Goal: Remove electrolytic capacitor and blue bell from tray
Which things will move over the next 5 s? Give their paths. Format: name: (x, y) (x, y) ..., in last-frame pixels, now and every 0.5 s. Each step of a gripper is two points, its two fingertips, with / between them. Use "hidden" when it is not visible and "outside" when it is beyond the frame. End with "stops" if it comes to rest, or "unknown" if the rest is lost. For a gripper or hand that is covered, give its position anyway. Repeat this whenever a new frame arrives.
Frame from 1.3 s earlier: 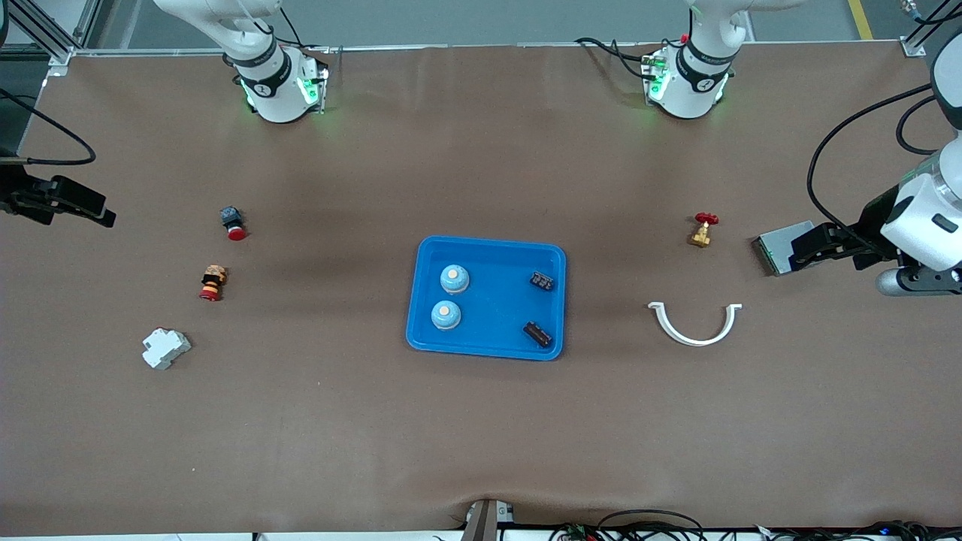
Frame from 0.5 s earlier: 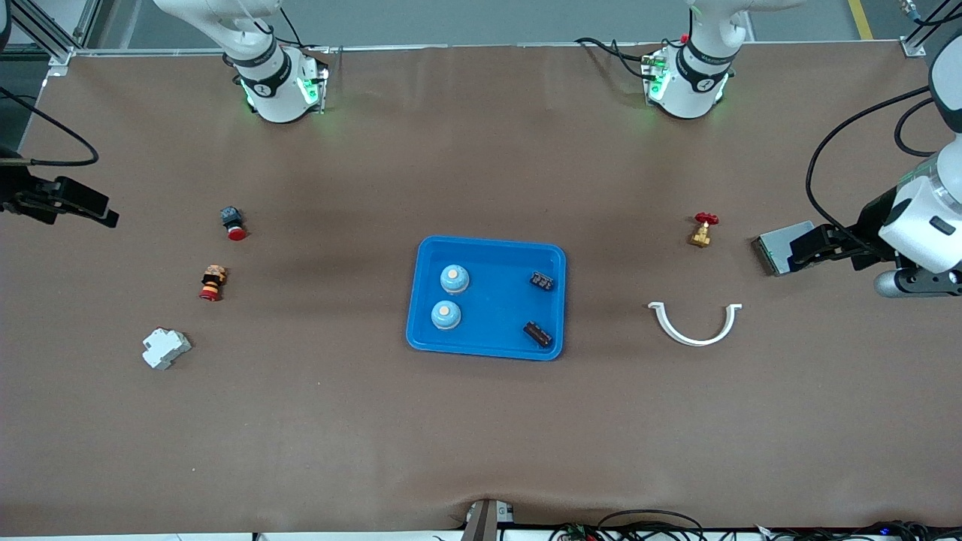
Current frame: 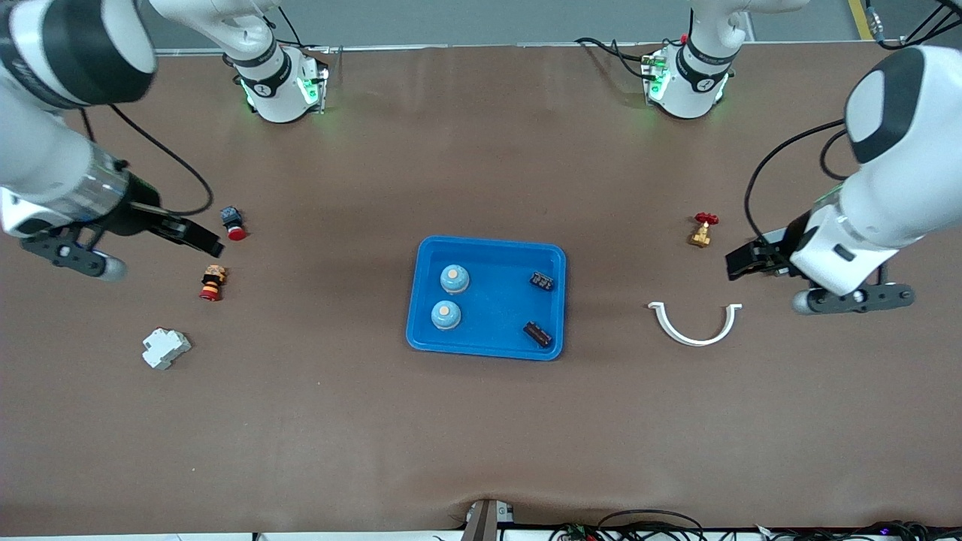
light blue bell: (454, 278) (454, 278) (454, 278) (454, 278) (454, 278) (454, 278) (454, 278) (454, 278) (451, 280) (454, 286) (411, 278)
dark brown cylindrical capacitor: (538, 335) (538, 335) (538, 335) (538, 335) (538, 335) (538, 335) (538, 335) (538, 335) (538, 335) (537, 339) (576, 334)
robot's left gripper: (730, 276)/(785, 272) (653, 303)/(703, 293) (591, 321)/(633, 302) (567, 336)/(597, 306) (545, 345)/(572, 314) (531, 350)/(552, 318) (527, 348)/(548, 316) (523, 346)/(544, 316) (528, 341)/(536, 330) (527, 344)/(534, 333) (553, 346)/(561, 334)
robot's right gripper: (174, 235)/(219, 251) (284, 256)/(322, 283) (364, 283)/(392, 314) (403, 283)/(428, 313) (433, 267)/(457, 295) (440, 261)/(465, 288) (436, 265)/(461, 292) (436, 270)/(461, 296) (442, 269)/(465, 293) (448, 276)/(465, 295) (422, 271)/(442, 289)

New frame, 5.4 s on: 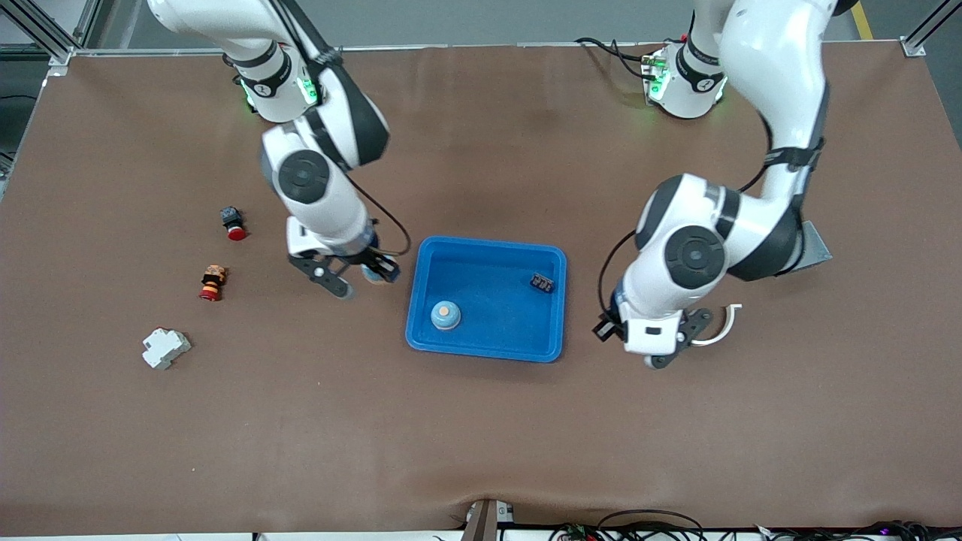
light blue bell: (376, 270) (343, 266) (311, 262) (295, 264) (300, 271) (302, 275) (305, 277) (305, 277) hidden (305, 277) (305, 277)
dark brown cylindrical capacitor: (609, 329) (643, 314) (676, 299) (689, 290) (677, 286) (683, 280) (691, 282) (694, 288) (694, 292) (694, 292) hidden
robot's left gripper: (607, 326)/(619, 314) (649, 306)/(664, 298) (698, 298)/(714, 293) (682, 292)/(697, 288) (672, 290)/(688, 288) (682, 285)/(697, 284) (691, 286)/(706, 287) (688, 289)/(702, 289) (681, 294)/(718, 296) (666, 311)/(708, 301) (632, 331)/(663, 301)
robot's right gripper: (364, 260)/(387, 276) (298, 235)/(323, 246) (280, 248)/(304, 257) (284, 262)/(306, 271) (288, 269)/(310, 278) (290, 272)/(310, 282) (291, 275)/(322, 290) (330, 282)/(360, 304) (381, 294)/(409, 321) (411, 300)/(439, 327) (423, 297)/(450, 324)

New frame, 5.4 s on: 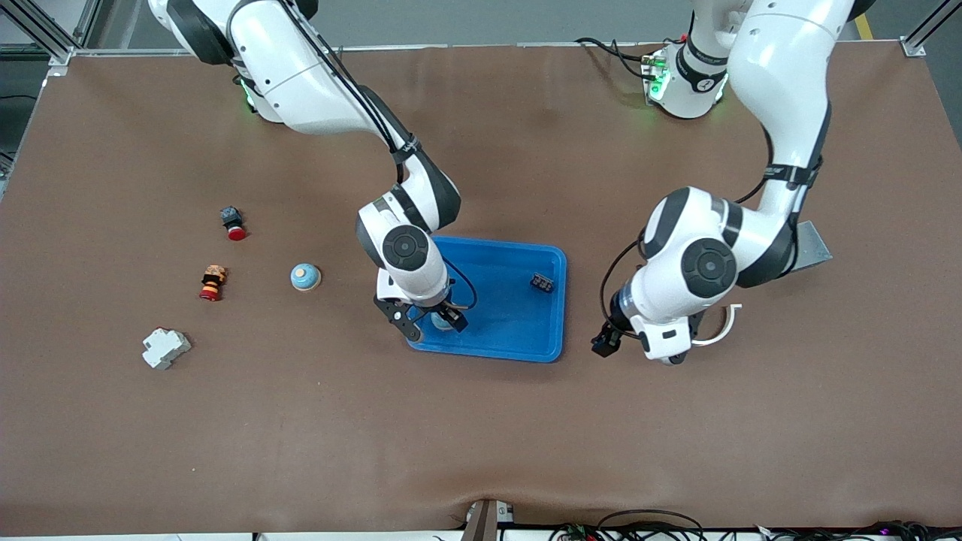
light blue bell: (445, 314) (444, 315) (443, 318) (430, 319) (352, 332) (286, 330) (265, 324) (254, 306) (242, 287) (243, 277) (243, 273)
black capacitor with grey stripe: (543, 281) (543, 281) hidden hidden hidden hidden (538, 313) (554, 322) (570, 331) (675, 351) (730, 356)
robot's left gripper: (597, 342)/(616, 303) (556, 337)/(570, 299) (540, 328)/(554, 291) (526, 316)/(540, 280) (531, 313)/(544, 278) (531, 310)/(545, 275) (532, 305)/(540, 284) (535, 305)/(540, 292) (562, 323)/(570, 310) (671, 350)/(683, 340) (724, 356)/(740, 351)
robot's right gripper: (429, 297)/(456, 324) (434, 300)/(459, 322) (437, 307)/(455, 324) (427, 301)/(447, 319) (339, 326)/(362, 342) (280, 321)/(304, 333) (247, 317)/(271, 325) (229, 298)/(253, 303) (226, 281)/(249, 285) (231, 272)/(254, 276) (230, 269)/(253, 273)

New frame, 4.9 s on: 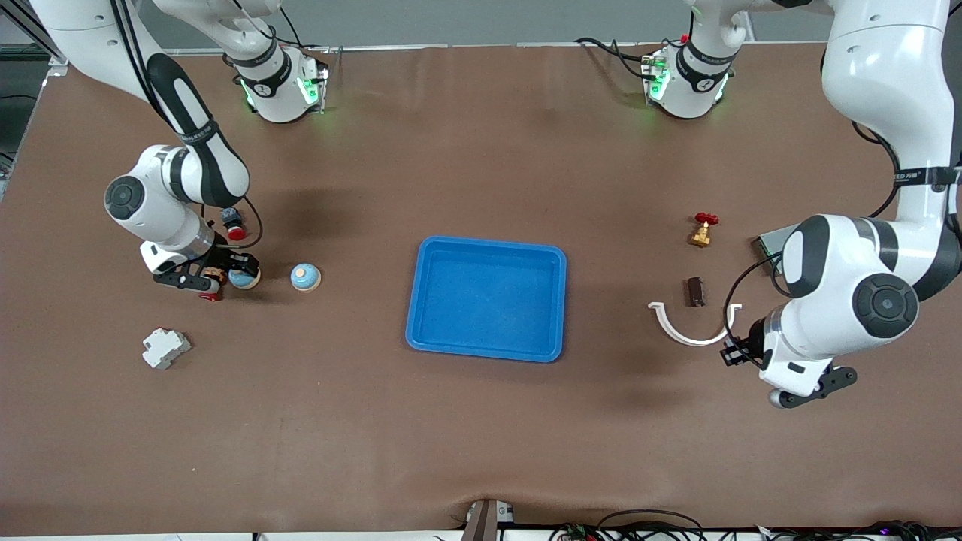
black capacitor with grey stripe: (734, 355) (706, 365) (696, 370) (690, 374) (689, 375) (705, 371) stops
robot's left gripper: (727, 356)/(742, 350) (701, 368)/(716, 364) (691, 375)/(705, 371) (687, 377)/(701, 373) (685, 378)/(699, 375) (681, 385)/(719, 376) (731, 379)/(774, 374) (788, 330)/(838, 328) (818, 263)/(872, 262) (824, 209)/(881, 207) (818, 197)/(876, 196)
robot's right gripper: (231, 270)/(253, 274) (226, 267)/(252, 272) (225, 262)/(260, 268) (238, 261)/(276, 274) (169, 256)/(219, 264) (87, 251)/(142, 257) (62, 246)/(118, 253) (49, 225)/(106, 232) (31, 196)/(90, 203) stops

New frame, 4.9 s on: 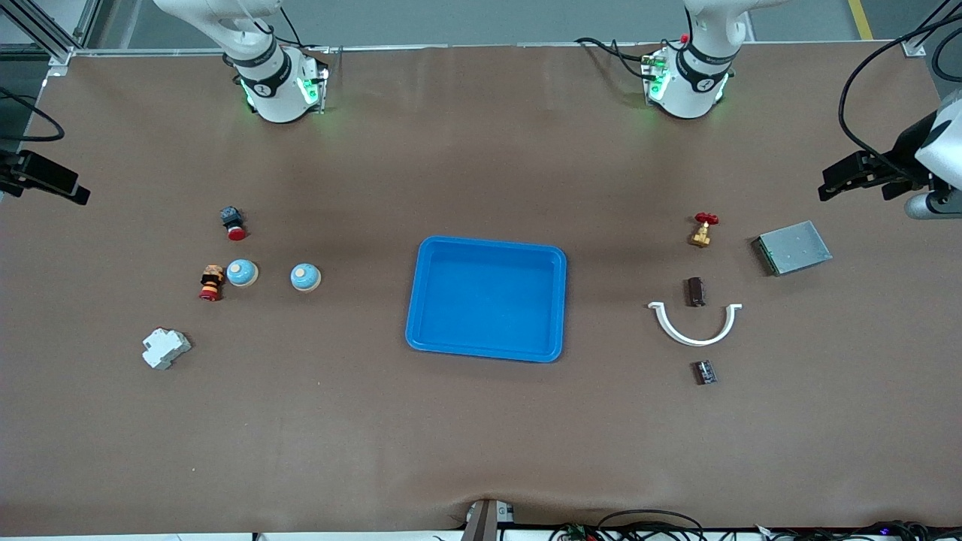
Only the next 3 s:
robot's left gripper: (821, 197)/(880, 196) (799, 197)/(857, 197) (818, 203)/(879, 202) (819, 205)/(880, 205) (810, 185)/(871, 185) (792, 175)/(852, 177) (796, 173)/(858, 181)

